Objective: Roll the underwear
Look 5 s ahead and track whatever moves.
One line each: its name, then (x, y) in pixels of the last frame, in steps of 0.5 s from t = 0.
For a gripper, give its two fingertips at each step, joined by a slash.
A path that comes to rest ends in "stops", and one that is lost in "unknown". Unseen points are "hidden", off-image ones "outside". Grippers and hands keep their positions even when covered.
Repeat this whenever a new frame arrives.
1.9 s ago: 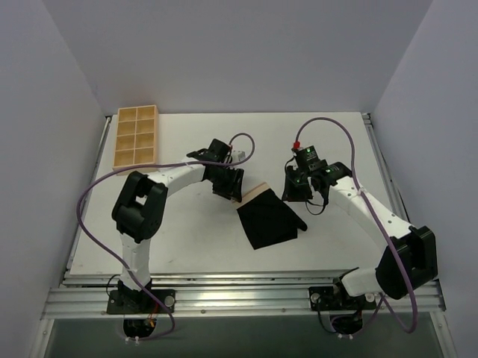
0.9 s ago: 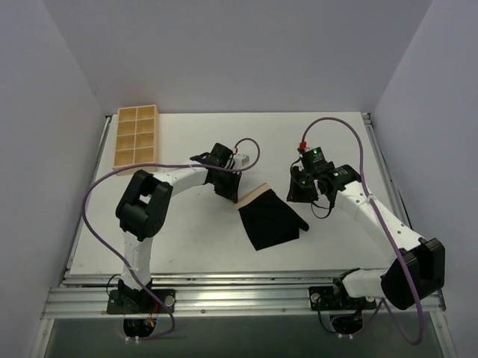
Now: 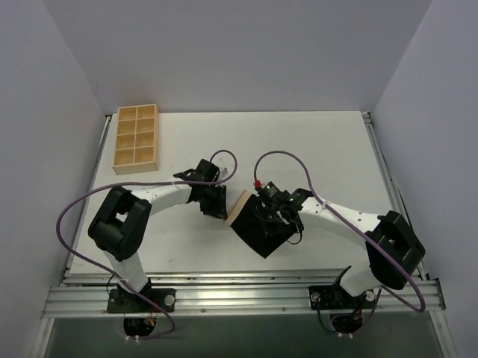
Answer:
black underwear with beige waistband: (262, 225) (262, 225) (262, 224) (262, 224) (263, 224) (257, 220) (255, 219) (254, 218) stops
robot's left gripper: (221, 218)/(227, 218) (219, 218)/(229, 219) (221, 217)/(232, 220) (218, 214)/(229, 217) (226, 216)/(229, 217) (222, 215)/(222, 215) (220, 215)/(220, 215) (219, 215)/(219, 215) stops

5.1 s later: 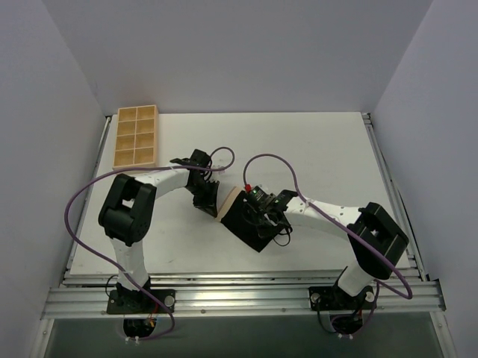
robot's right gripper: (263, 236)/(263, 236) (259, 234)/(262, 233) (265, 239)/(266, 239) (266, 238)/(266, 238) (264, 239)/(267, 238) (264, 236)/(265, 235) (264, 234)/(264, 234) (263, 231)/(263, 231) (254, 234)/(254, 234) (253, 251)/(253, 251) (255, 252)/(255, 252)

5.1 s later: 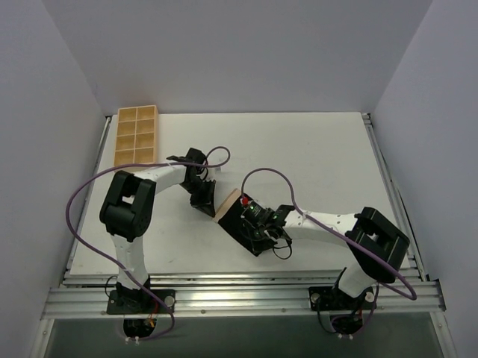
robot's left gripper: (214, 215)/(214, 215) (208, 214)/(213, 214) (207, 204)/(213, 204) (224, 215)/(229, 214) (223, 219)/(228, 218) (222, 220)/(228, 219) (220, 220)/(226, 219) (216, 222)/(223, 221) (213, 222)/(220, 222) (216, 202)/(225, 201) (226, 198)/(232, 197)
robot's right gripper: (255, 252)/(255, 252) (253, 252)/(255, 251) (247, 230)/(250, 230) (289, 209)/(291, 209) (291, 205)/(293, 206) (281, 220)/(284, 220) (292, 223)/(294, 223) (268, 211)/(271, 211) (270, 216)/(272, 216) (271, 209)/(274, 208) (261, 225)/(265, 224)

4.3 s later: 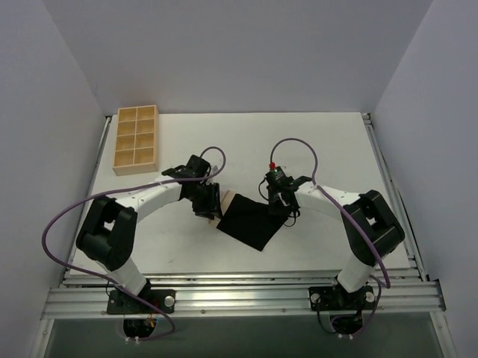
black underwear with beige waistband: (247, 219) (247, 220) (246, 220) (246, 220) (246, 220) (247, 221) (247, 221) (253, 221) (257, 221) stops
robot's left gripper: (214, 217)/(222, 216) (223, 194)/(229, 193) (227, 202)/(232, 201) (225, 200)/(233, 198) (202, 199)/(215, 197) (199, 221)/(212, 220) (207, 222)/(216, 220) (215, 221)/(215, 221) (220, 218)/(220, 218) (224, 214)/(225, 214) (221, 211)/(221, 211)
robot's right gripper: (273, 213)/(276, 213) (262, 210)/(265, 209) (259, 237)/(262, 236) (258, 238)/(261, 238) (249, 234)/(253, 233) (250, 233)/(254, 232) (252, 233)/(255, 232) (240, 223)/(248, 220) (233, 232)/(241, 226) (238, 231)/(246, 226) (239, 232)/(246, 227)

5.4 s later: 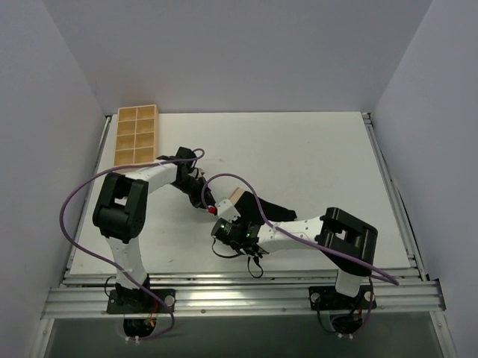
black underwear with beige waistband: (257, 218) (254, 219) (246, 226) (242, 233) (243, 235) (246, 231) (248, 230) (250, 226) (253, 218) (251, 223) (252, 227)
robot's left gripper: (221, 211)/(221, 211) (219, 209)/(219, 209) (208, 197)/(213, 192) (223, 206)/(226, 203) (227, 222)/(229, 221) (228, 225)/(230, 224) (228, 212)/(232, 211) (224, 212)/(227, 211) (222, 218)/(224, 217) (224, 199)/(227, 199) (227, 210)/(229, 210)
robot's right gripper: (236, 234)/(244, 229) (243, 231)/(243, 231) (233, 241)/(233, 241) (233, 247)/(233, 247) (235, 249)/(235, 249) (240, 233)/(240, 233) (243, 233)/(243, 233) (245, 230)/(245, 230) (246, 221)/(246, 221) (244, 236)/(244, 236) (243, 236)/(243, 236)

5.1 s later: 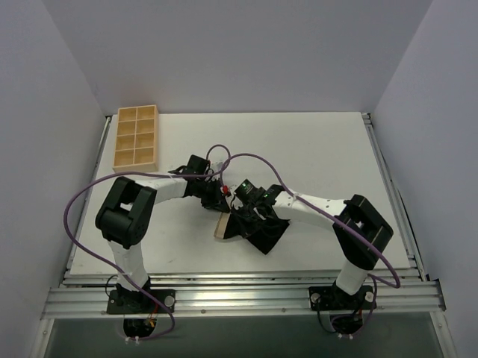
black underwear with beige waistband: (252, 227) (260, 222) (263, 219) stops
robot's left gripper: (228, 211)/(230, 211) (231, 212)/(232, 212) (231, 212)/(232, 212) (217, 200)/(224, 198) (227, 201)/(234, 201) (229, 204)/(236, 207) (235, 204)/(240, 209) (237, 210)/(237, 210) stops
robot's right gripper: (244, 236)/(244, 236) (248, 222)/(248, 222) (256, 216)/(256, 216) (256, 218)/(256, 218) (255, 219)/(255, 219) (255, 219)/(255, 219) (255, 219)/(255, 219) (256, 219)/(256, 219) (255, 216)/(261, 214) (253, 229)/(263, 224) (260, 227)/(267, 224)

